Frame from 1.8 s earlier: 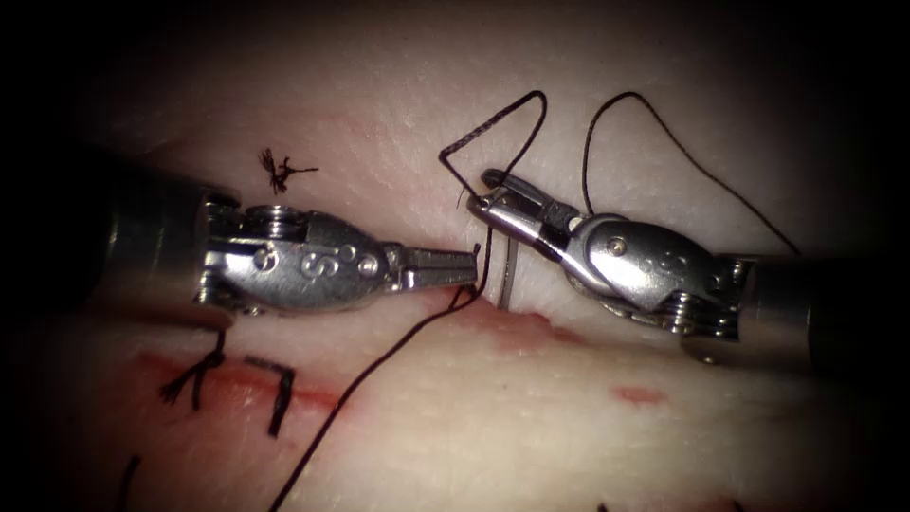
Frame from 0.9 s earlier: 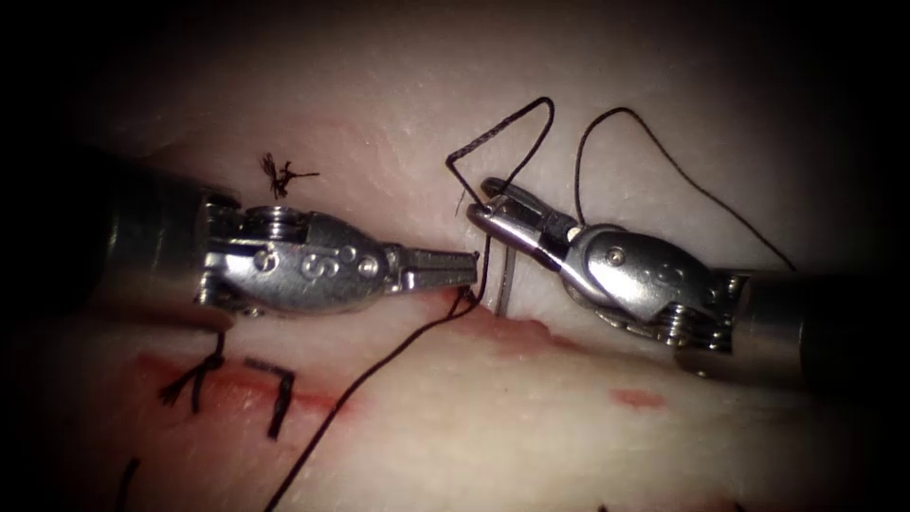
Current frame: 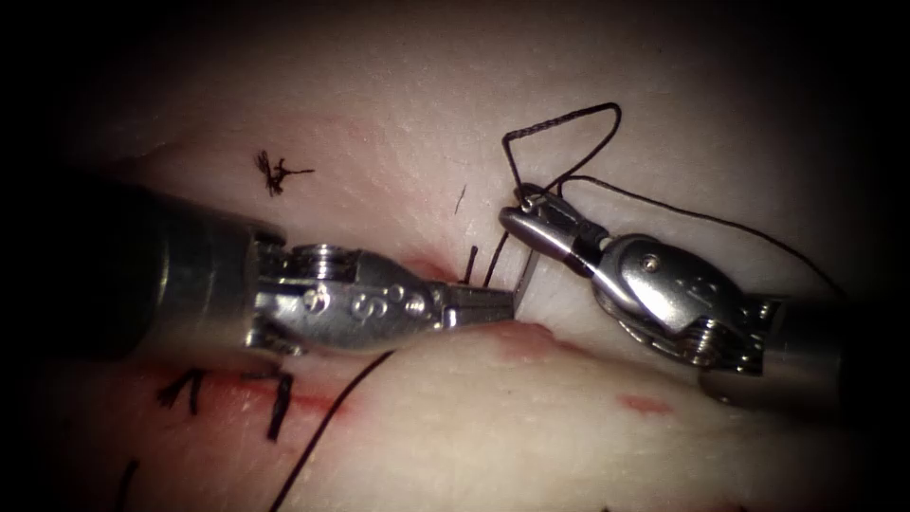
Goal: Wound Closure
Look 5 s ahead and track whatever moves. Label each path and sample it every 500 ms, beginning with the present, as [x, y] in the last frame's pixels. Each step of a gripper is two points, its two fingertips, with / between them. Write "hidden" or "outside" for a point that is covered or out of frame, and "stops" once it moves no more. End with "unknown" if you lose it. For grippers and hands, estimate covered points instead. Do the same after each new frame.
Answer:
curved suture needle: [532, 252] [535, 252] [522, 242] [518, 219] [518, 200] [520, 189] [517, 185] [500, 200] [483, 215] [469, 226] [469, 230]
black suture thread: [500, 253] [510, 252] [499, 245] [485, 231] [478, 224] [477, 223] [474, 227] [464, 239] [455, 251] [445, 259] [445, 263]
left gripper: [515, 297]/[513, 316] [512, 320]/[510, 337] [489, 336]/[486, 351] [465, 342]/[461, 356] [454, 346]/[450, 360] [451, 349]/[447, 364] [446, 355]/[442, 369] [437, 366]/[432, 380] [427, 377]/[423, 391] [425, 386]/[421, 401] [427, 391]/[423, 405]
right gripper: [502, 216]/[518, 192] [509, 215]/[525, 188] [493, 201]/[508, 172] [489, 172]/[501, 147] [489, 153]/[499, 134] [489, 149]/[498, 136] [485, 153]/[494, 144] [466, 168]/[473, 161] [446, 184]/[452, 178] [428, 197]/[435, 190] [427, 201]/[433, 195]

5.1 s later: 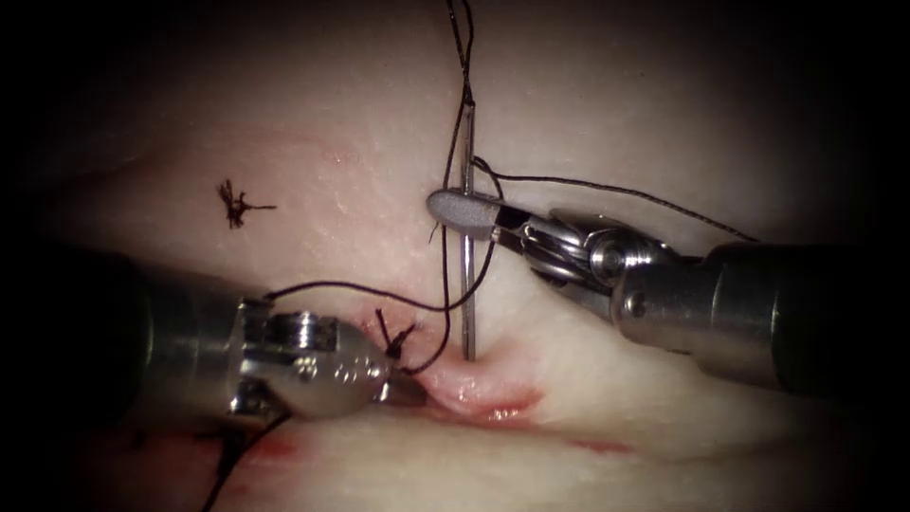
curved suture needle: [469, 230] [482, 171] [488, 159] [508, 144] [527, 124] [526, 115] [526, 150] [516, 182] [495, 195] [498, 205] [498, 215]
black suture thread: [445, 263] [471, 253] [503, 250] [503, 245] [503, 229] [502, 224] [512, 245] [513, 259] [502, 260] [504, 267] [503, 274]
left gripper: [428, 391]/[424, 405] [419, 344]/[417, 363] [405, 353]/[401, 374] [380, 357]/[375, 378] [369, 369]/[365, 394] [372, 375]/[367, 401] [376, 378]/[373, 403] stops
right gripper: [428, 202]/[434, 196] [377, 347]/[391, 311] [509, 277]/[510, 232] [557, 313]/[557, 233] [512, 203]/[536, 142] [485, 151]/[504, 117] [500, 150]/[512, 133] [503, 163]/[513, 147] [486, 175]/[495, 155] [487, 193]/[496, 176] [482, 206]/[493, 191]

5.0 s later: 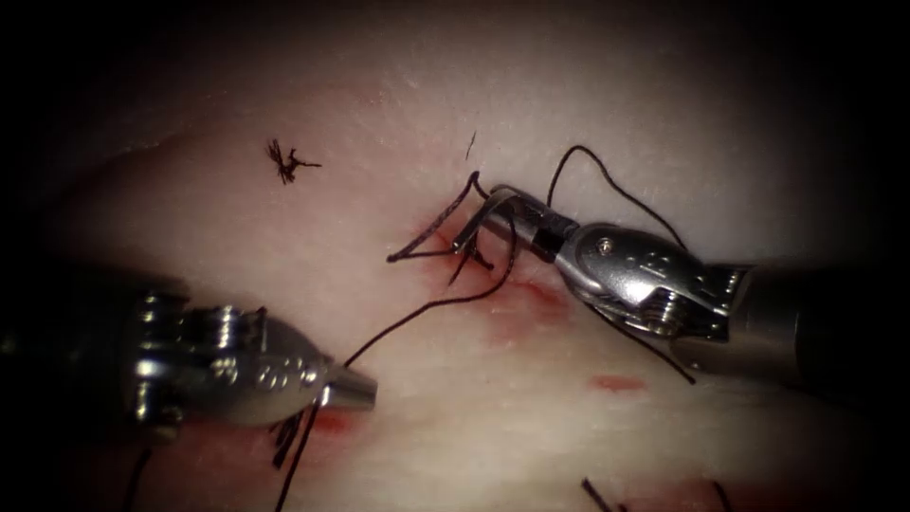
curved suture needle: [498, 215] [492, 219] [486, 222] [481, 226] [479, 227] [477, 228] [474, 229] [472, 232] [469, 234] [510, 225] [580, 208]
black suture thread: [503, 274] [499, 277] [495, 279] [491, 282] [489, 285] [488, 289] [486, 292] [486, 295] [485, 299] [498, 294] [519, 284]
right gripper: [482, 206]/[493, 191] [475, 212]/[486, 197] [469, 219]/[479, 204] [462, 225]/[472, 210] [463, 232]/[473, 217] [463, 239]/[473, 223] [464, 246]/[474, 229] [465, 252]/[475, 235] [466, 258]/[476, 241] [497, 276]/[513, 244] [549, 303]/[574, 246]

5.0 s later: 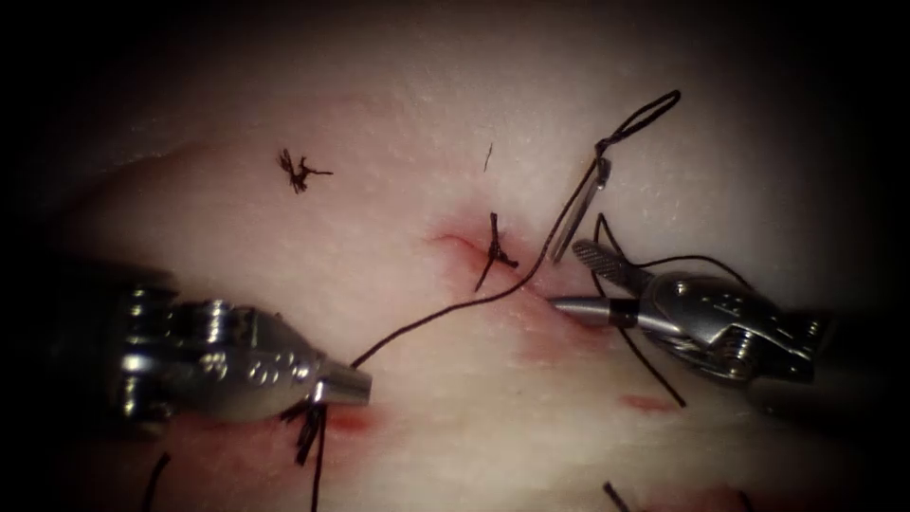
curved suture needle: [580, 208] [543, 166] [540, 162] [540, 159] [540, 156] [540, 153] [539, 149] [550, 114] [559, 98] [547, 122] [526, 157]
black suture thread: [519, 284] [486, 242] [483, 239] [481, 237] [479, 234] [478, 232] [478, 229] [485, 216] [489, 220] [495, 238] [493, 261]
left gripper: [371, 377]/[368, 402] [320, 293]/[317, 320] [316, 215]/[316, 245] [439, 266]/[438, 294] [458, 292]/[456, 320] [475, 300]/[474, 326] [495, 297]/[493, 323] [505, 273]/[503, 294] [486, 279]/[485, 299] [477, 286]/[474, 302] [460, 309]/[457, 326]
right gripper: [549, 303]/[574, 246] [653, 228]/[678, 169] [729, 192]/[755, 125] [559, 211]/[592, 140] [521, 195]/[552, 127] [509, 167]/[531, 116] [502, 148]/[512, 122] [503, 132]/[515, 114] [506, 125]/[513, 118] [493, 165]/[500, 158] [471, 202]/[478, 196]

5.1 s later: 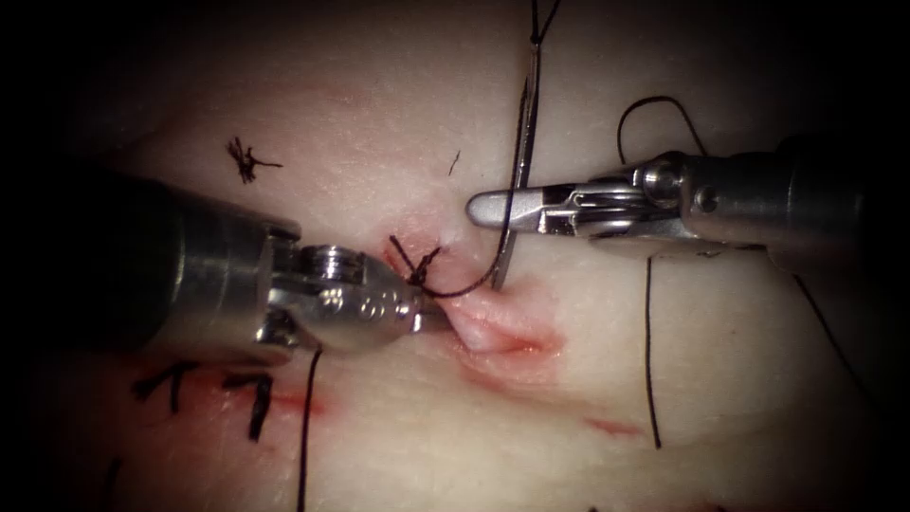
curved suture needle: [522, 165] [501, 180] [498, 163] [529, 119] [535, 110] [542, 100] [534, 109] [518, 129] [503, 150] [491, 171] [481, 191]
black suture thread: [492, 266] [477, 277] [460, 253] [494, 228] [491, 220] [488, 213] [482, 217] [475, 228] [471, 243] [468, 259] [468, 278]
left gripper: [456, 314]/[454, 331] [443, 325]/[440, 342] [450, 301]/[448, 318] [459, 265]/[458, 286] [459, 265]/[457, 288] [458, 266]/[457, 289] [462, 275]/[460, 296] [466, 291]/[463, 308] [456, 312]/[453, 329] [447, 332]/[445, 348] [442, 350]/[439, 365]
right gripper: [466, 209]/[473, 203] [446, 232]/[453, 226] [446, 223]/[453, 218] [479, 125]/[488, 119] [488, 117]/[497, 112] [497, 110]/[506, 104] [490, 129]/[498, 123] [472, 162]/[481, 156] [458, 183]/[466, 177] [446, 203]/[454, 197] [436, 223]/[445, 217]

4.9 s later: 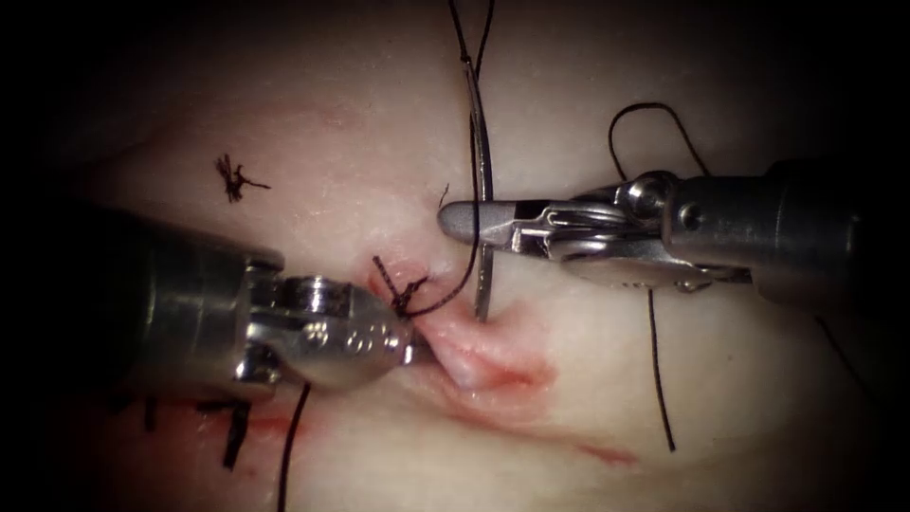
curved suture needle: [483, 188] [473, 203] [434, 203] [453, 132] [489, 115] [494, 110] [497, 106] [509, 103] [518, 113] [519, 131] [512, 134]
black suture thread: [468, 274] [471, 293] [428, 253] [449, 220] [476, 211] [479, 209] [481, 207] [481, 206] [478, 212] [473, 220] [469, 228]
left gripper: [444, 347]/[441, 363] [434, 361]/[431, 377] [434, 329]/[431, 346] [455, 275]/[453, 292] [455, 264]/[453, 287] [454, 263]/[452, 287] [453, 263]/[452, 287] [451, 265]/[449, 290] [451, 271]/[448, 293] [451, 276]/[448, 296] [458, 296]/[455, 313]
right gripper: [438, 219]/[446, 213] [429, 238]/[438, 232] [407, 267]/[415, 263] [465, 128]/[471, 132] [524, 39]/[533, 24] [520, 131]/[537, 72] [465, 157]/[483, 91] [464, 114]/[475, 89] [470, 129]/[481, 112] [472, 158]/[479, 151] [464, 174]/[469, 181]

